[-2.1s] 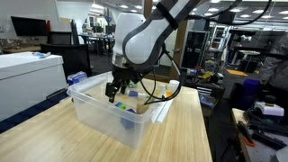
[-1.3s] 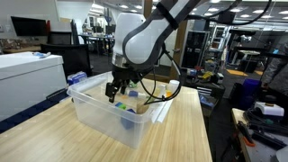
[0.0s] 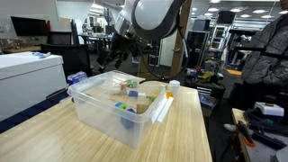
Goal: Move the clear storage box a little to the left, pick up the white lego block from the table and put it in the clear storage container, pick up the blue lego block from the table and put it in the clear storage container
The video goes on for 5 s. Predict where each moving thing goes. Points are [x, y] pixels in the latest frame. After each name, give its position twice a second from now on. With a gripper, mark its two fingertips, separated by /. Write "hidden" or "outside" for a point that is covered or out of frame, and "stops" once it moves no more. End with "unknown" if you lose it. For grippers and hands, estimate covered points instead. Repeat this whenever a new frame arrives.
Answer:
clear storage box: [118, 108] [117, 109] [116, 109] [113, 110] [110, 112] stops
gripper: [116, 68]/[101, 72] [133, 64]/[119, 64] [142, 79]/[129, 79] [137, 91]/[125, 93] [146, 88]/[132, 89] [159, 89]/[147, 90] [151, 92]/[140, 93] [150, 95]/[138, 96] [144, 92]/[135, 93] [140, 96]/[138, 97] [141, 98]/[138, 98]

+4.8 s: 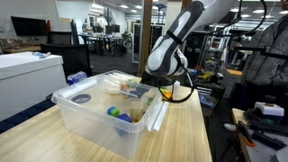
white lego block: [144, 98] [144, 99] [144, 99] [144, 99] [144, 99] [144, 97] [143, 87] [141, 82] [136, 94] [131, 104] [127, 107]
gripper: [139, 97]/[139, 97] [142, 96]/[135, 97] [148, 99]/[137, 102] [147, 98]/[136, 101] [143, 99]/[138, 100] [142, 97]/[137, 98] [141, 87]/[136, 88] [138, 74]/[133, 74] [124, 84]/[117, 85] [128, 104]/[121, 109] [130, 106]/[116, 117]

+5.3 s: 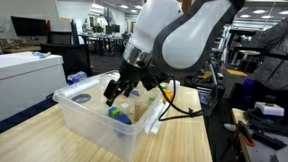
gripper: [125, 97]/[109, 106] [127, 63]/[109, 60] [148, 56]/[133, 51] [155, 74]/[141, 71] [154, 81]/[141, 79] [150, 83]/[137, 82] [142, 88]/[129, 88] [139, 91]/[126, 92] [138, 92]/[125, 92] [139, 89]/[126, 88] [145, 91]/[132, 90]

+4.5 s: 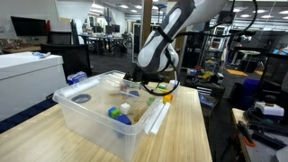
gripper: [139, 89]/[126, 88] [144, 91]/[131, 90] [147, 90]/[134, 89] [145, 91]/[132, 90] [144, 93]/[131, 93] [142, 93]/[130, 93] [138, 92]/[130, 92] [132, 86]/[132, 86] [138, 86]/[131, 86] [144, 84]/[132, 83] [140, 87]/[128, 87]

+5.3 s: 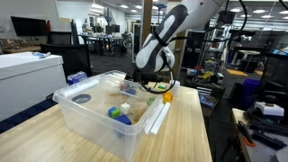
blue lego block: [131, 92] [131, 92] [132, 92] [134, 93] [134, 93] [134, 93] [134, 94] [134, 93] [133, 92] [129, 86] [124, 75]
gripper: [139, 89]/[127, 88] [140, 89]/[126, 89] [137, 92]/[123, 91] [134, 91]/[127, 91] [134, 91]/[127, 91] [135, 93]/[121, 92] [136, 93]/[123, 93] [138, 95]/[125, 94] [135, 94]/[128, 94] [132, 86]/[126, 86] [126, 76]/[120, 74]

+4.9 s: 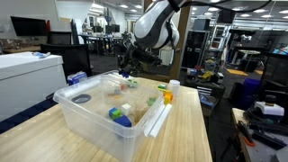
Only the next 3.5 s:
clear storage box: [112, 115] [102, 121] [99, 121] [102, 119] [110, 112] stops
white lego block: [126, 109] [120, 113] [118, 114] [120, 111] [125, 106] stops
blue lego block: [125, 74] [117, 76] [115, 77] [121, 93] [126, 108] [123, 110] [120, 112] [117, 113]
gripper: [127, 75]/[121, 73] [117, 80]/[110, 79] [112, 74]/[104, 72] [121, 93]/[114, 93] [128, 103]/[119, 107] [117, 98]/[100, 105] [109, 76]/[90, 78] [125, 59]/[108, 55]

